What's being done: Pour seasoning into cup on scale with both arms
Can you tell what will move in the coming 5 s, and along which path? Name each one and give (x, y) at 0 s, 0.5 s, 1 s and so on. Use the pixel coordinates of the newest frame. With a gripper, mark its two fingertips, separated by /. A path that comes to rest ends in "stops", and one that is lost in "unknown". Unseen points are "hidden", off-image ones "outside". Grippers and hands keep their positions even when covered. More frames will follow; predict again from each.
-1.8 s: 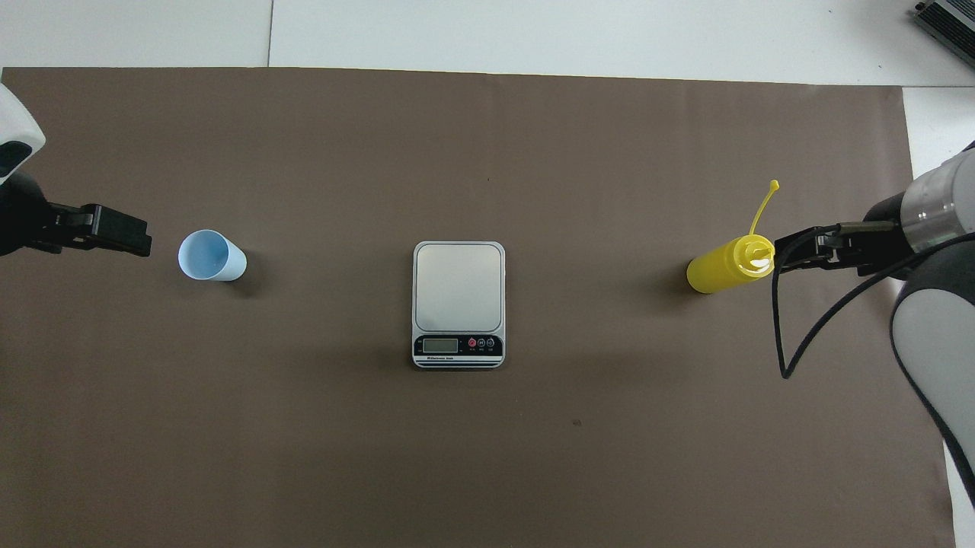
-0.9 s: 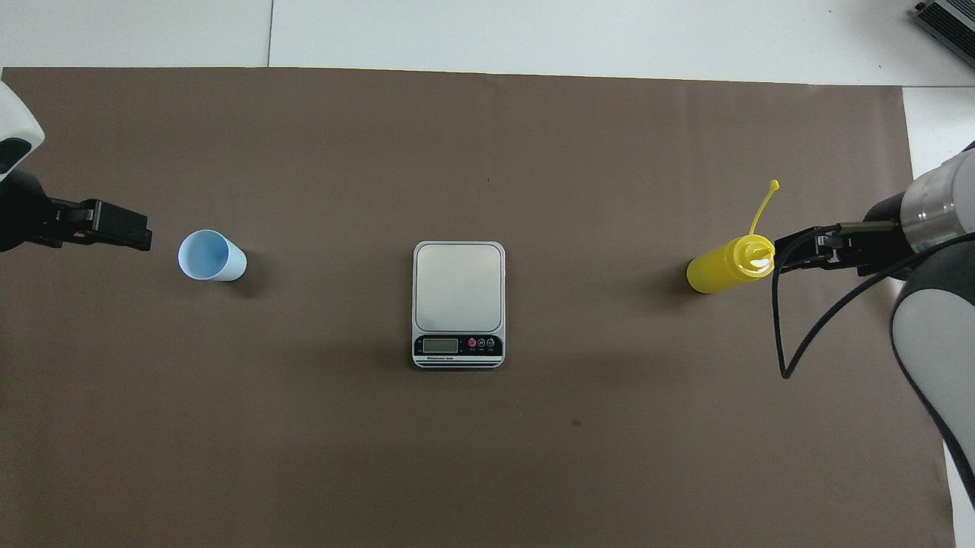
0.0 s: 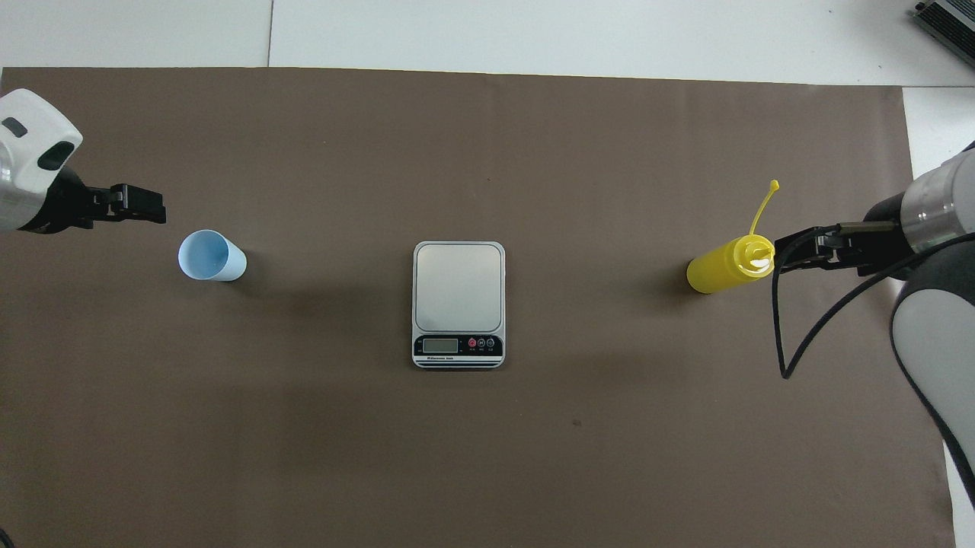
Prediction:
light blue cup: (212, 256) (212, 256) (212, 256) (208, 246) (202, 219) (271, 207) (375, 228) (427, 250) (448, 261) (453, 266) (454, 269)
robot's left gripper: (155, 212)/(86, 218) (189, 242)/(130, 249) (207, 264)/(152, 272) (186, 252)/(177, 254) (172, 220)/(170, 221) (231, 192)/(229, 193) (358, 228)/(356, 228) (419, 250)/(417, 250) (430, 259)/(427, 260) (431, 259)/(427, 259) (429, 248)/(379, 253)

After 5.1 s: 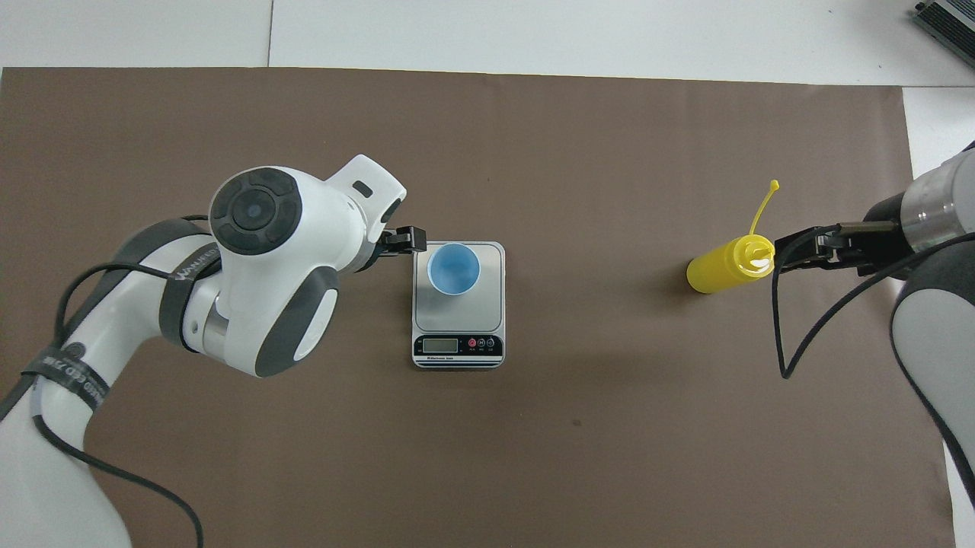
yellow squeeze bottle: (731, 265) (731, 265) (731, 265) (731, 265) (731, 265) (731, 265) (725, 260) (730, 263) (728, 262) (694, 226) (607, 212)
robot's left gripper: (404, 242)/(345, 249) (300, 227)/(237, 235) (190, 241)/(119, 244) (153, 247)/(71, 249) (125, 245)/(41, 249) (130, 249)/(44, 252) (120, 249)/(34, 253) (114, 249)/(27, 254) (113, 252)/(26, 253) (103, 252)/(18, 255) (103, 253)/(19, 257)
robot's right gripper: (858, 266)/(780, 264) (901, 268)/(825, 250) (878, 279)/(835, 229) (833, 272)/(816, 212) (806, 271)/(800, 213) (769, 277)/(763, 220) (735, 277)/(730, 221) (722, 286)/(717, 234) (715, 281)/(712, 245) (678, 246)/(678, 212) (593, 234)/(596, 199)

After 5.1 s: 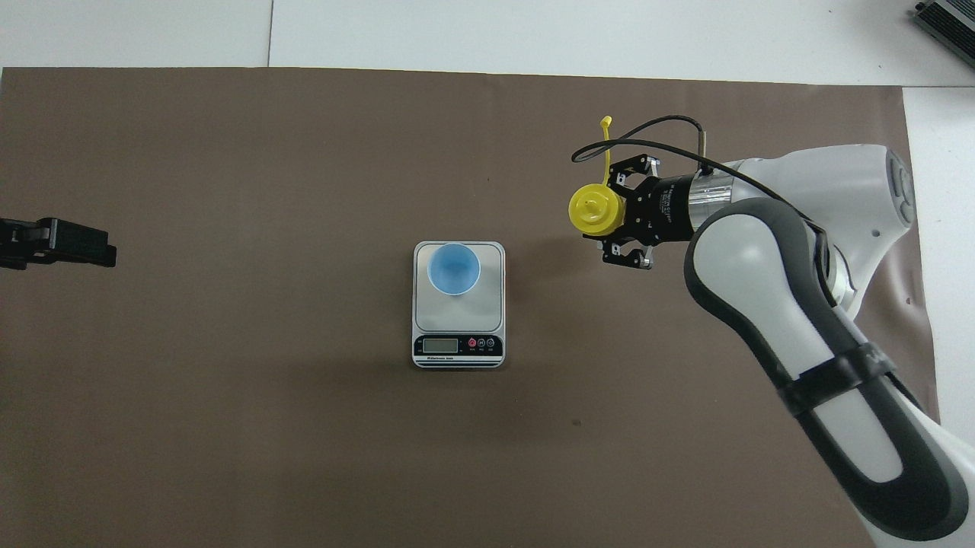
yellow squeeze bottle: (596, 210) (559, 219) (533, 221) (532, 222) (541, 213) (541, 202) (533, 205) (536, 199) (534, 197) (534, 193) (544, 187)
robot's left gripper: (104, 254)/(19, 258) (106, 256)/(21, 259) (100, 255)/(14, 260) (102, 255)/(17, 260) (107, 254)/(22, 258) (113, 252)/(28, 255) (131, 252)/(49, 254) stops
robot's right gripper: (586, 235)/(589, 200) (560, 241)/(561, 206) (541, 239)/(544, 205) (523, 240)/(521, 207) (531, 232)/(521, 201) (533, 221)/(521, 195) (528, 220)/(510, 198) (536, 210)/(517, 188) (530, 210)/(510, 188) (530, 206)/(510, 184) (533, 203)/(517, 178)

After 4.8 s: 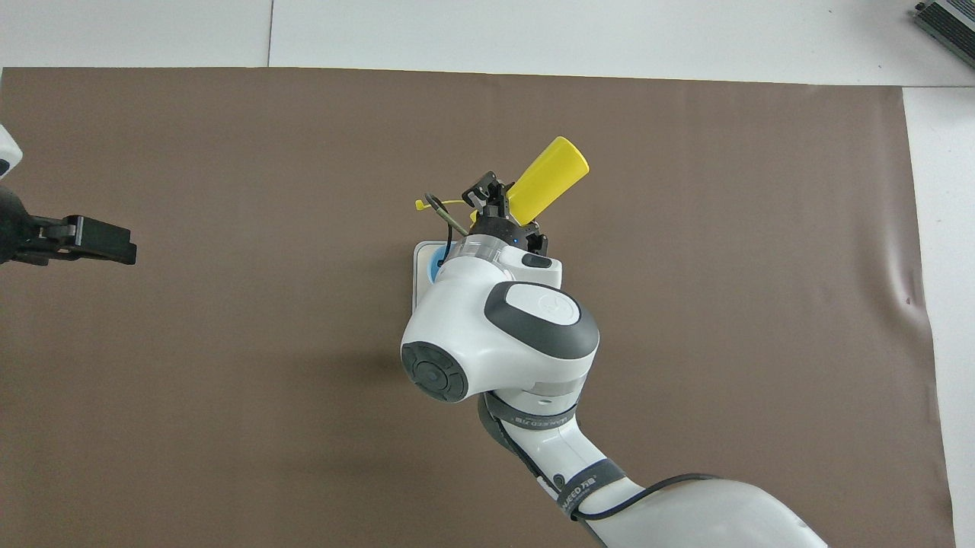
yellow squeeze bottle: (535, 190) (556, 183) (575, 178) (606, 171) (652, 169) (699, 191) (736, 211) (744, 226) (742, 237) stops
robot's right gripper: (529, 206)/(510, 183) (543, 200)/(532, 172) (570, 199)/(573, 166) (597, 191)/(606, 159) (633, 190)/(645, 161) (679, 210)/(685, 181) (716, 228)/(720, 199) (724, 242)/(728, 213) (721, 250)/(725, 224) (721, 255)/(726, 227) (732, 267)/(740, 212)

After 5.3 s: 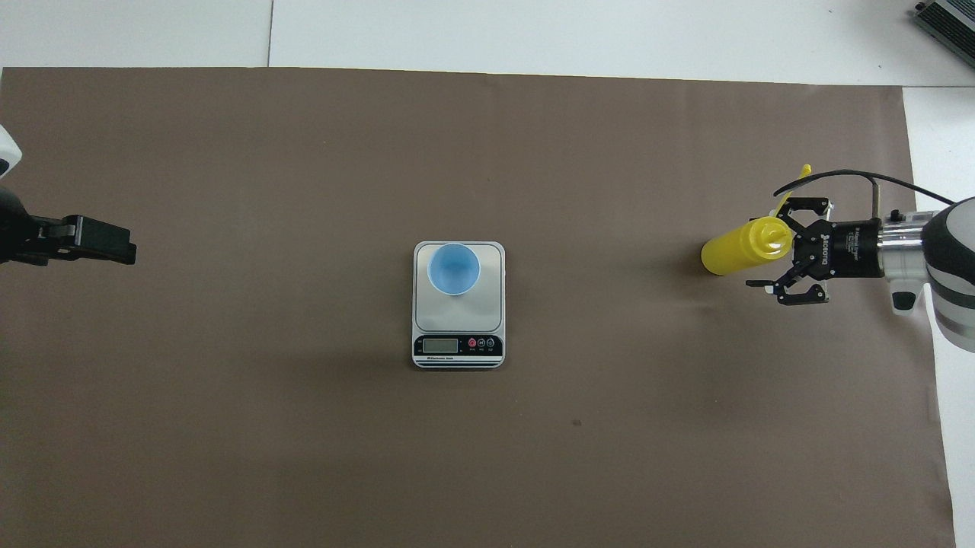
robot's right gripper: (746, 280)/(750, 224) (770, 263)/(779, 208) (805, 258)/(820, 201) (825, 279)/(829, 216) (825, 317)/(812, 253) (796, 344)/(766, 281) (785, 334)/(731, 293) (824, 277)/(754, 259) (834, 242)/(754, 234) (849, 248)/(766, 246) (841, 255)/(760, 258)

